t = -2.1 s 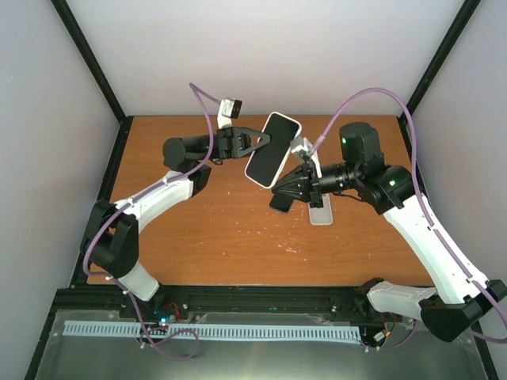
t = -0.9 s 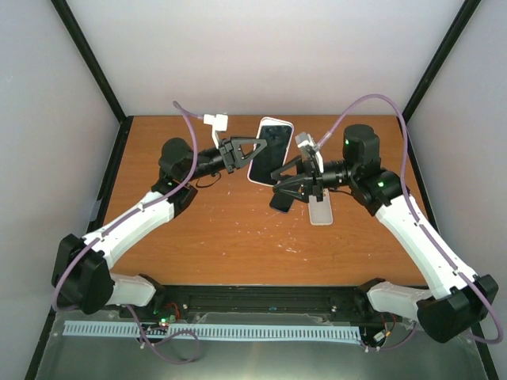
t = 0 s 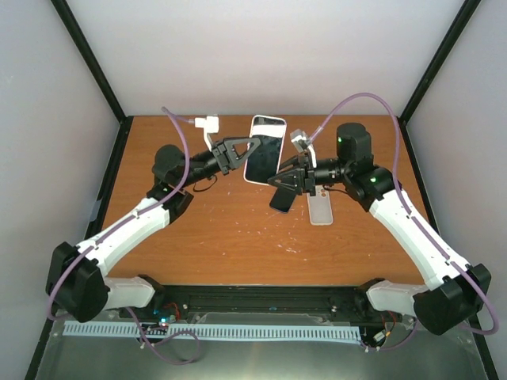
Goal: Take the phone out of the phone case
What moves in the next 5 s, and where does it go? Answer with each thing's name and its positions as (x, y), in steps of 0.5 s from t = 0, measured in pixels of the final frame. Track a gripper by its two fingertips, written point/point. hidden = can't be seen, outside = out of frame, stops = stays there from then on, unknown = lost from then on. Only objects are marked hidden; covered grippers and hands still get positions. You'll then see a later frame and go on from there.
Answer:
blue phone with black screen: (265, 150) (268, 172) (269, 192) (268, 193) (263, 178) (253, 155) (249, 143) (248, 144) (248, 144) (249, 142) (249, 134)
off-white phone case: (265, 150) (268, 172) (269, 192) (268, 193) (263, 178) (253, 155) (249, 143) (248, 144) (248, 144) (249, 142) (249, 134)
robot's left gripper: (259, 140)/(260, 140) (261, 148)/(263, 154) (264, 176)/(263, 182) (264, 182)/(264, 183) (255, 164)/(255, 165) (242, 143)/(242, 143) (235, 134)/(235, 134) (234, 134)/(234, 135) (235, 134)/(234, 135) (238, 134)/(237, 134) (240, 123)/(239, 124)
robot's right gripper: (269, 181)/(269, 174) (275, 197)/(275, 194) (282, 213)/(282, 211) (282, 214)/(282, 212) (288, 197)/(288, 188) (300, 169)/(299, 162) (285, 152)/(286, 146) (284, 142)/(282, 140) (278, 146)/(277, 145) (279, 145)/(278, 145) (278, 142)/(276, 141)

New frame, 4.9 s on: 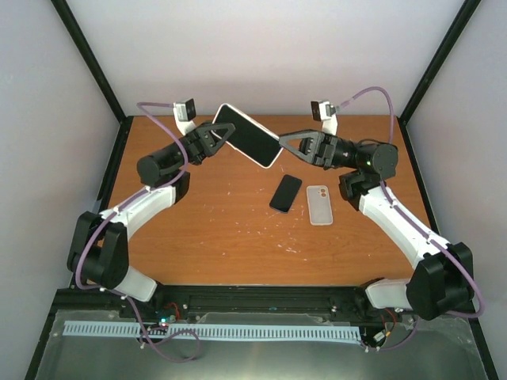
blue phone with black screen: (248, 135) (254, 124) (253, 138) (254, 146) (254, 139) (250, 143) (254, 150) (263, 154) (272, 162) (280, 170) (285, 174)
off-white phone case: (248, 135) (255, 124) (254, 138) (254, 146) (254, 139) (250, 143) (254, 150) (263, 154) (273, 162) (281, 170) (285, 174)
robot's left gripper: (240, 125)/(238, 126) (248, 113)/(246, 114) (252, 119)/(250, 119) (260, 130)/(257, 131) (251, 119)/(250, 120) (250, 124)/(249, 124) (253, 131)/(252, 132) (249, 138)/(256, 138) (234, 157)/(251, 156) (268, 179)/(288, 186) (277, 180)/(295, 188)
robot's right gripper: (277, 143)/(276, 142) (282, 140)/(279, 138) (274, 165)/(273, 163) (270, 176)/(269, 175) (278, 155)/(279, 155) (265, 160)/(270, 153) (262, 169)/(262, 168) (271, 171)/(271, 170) (277, 175)/(278, 174) (285, 186)/(286, 186) (286, 188)/(287, 189)

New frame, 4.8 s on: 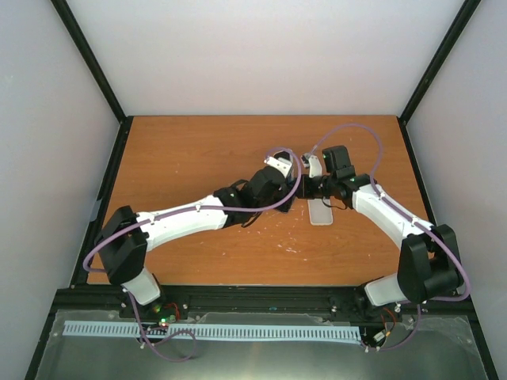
blue phone with black screen: (285, 175) (284, 173) (285, 172) (286, 171) (288, 168) (288, 168) (288, 167) (285, 165) (261, 161) (236, 186) (222, 199)
robot's left gripper: (277, 181)/(296, 189) (272, 183)/(289, 191) (274, 184)/(289, 195) (279, 178)/(293, 190) (277, 176)/(292, 189) (282, 172)/(292, 180) (282, 175)/(288, 180) (279, 169)/(287, 175) (242, 147)/(250, 150) (237, 168)/(246, 172) (197, 186)/(223, 183)
robot's right gripper: (286, 188)/(287, 189) (286, 187)/(288, 187) (287, 186)/(289, 187) (289, 185)/(290, 185) (289, 183)/(291, 184) (292, 180)/(293, 180) (288, 180)/(289, 180) (289, 178)/(290, 179) (290, 185)/(291, 185) (295, 187)/(296, 187) (295, 196)/(296, 196)

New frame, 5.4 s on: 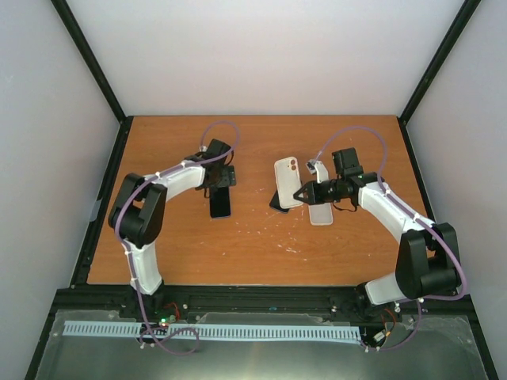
blue phone with black screen: (219, 199) (219, 206) (222, 210) (229, 209) (226, 212) (232, 202) (242, 193) stops
off-white phone case: (288, 182) (288, 182) (288, 183) (288, 185) (291, 191) (325, 197) (347, 207) (348, 213) stops
robot's left gripper: (204, 182)/(229, 178) (207, 188)/(228, 186) (217, 205)/(236, 202) (231, 195)/(248, 192) (212, 201)/(233, 198) (224, 190)/(244, 189) (237, 181)/(256, 182) (233, 183)/(258, 185) (217, 158)/(244, 159) (173, 127)/(206, 126) (159, 138)/(193, 139)
robot's right gripper: (295, 196)/(296, 196) (295, 196)/(296, 196) (295, 196)/(296, 196) (295, 197)/(296, 197) (280, 211)/(281, 212) (347, 200)/(348, 200) (353, 222)/(355, 222) (352, 216)/(373, 221) (364, 185)/(390, 183) (360, 146)/(392, 144) (359, 145)/(388, 148)

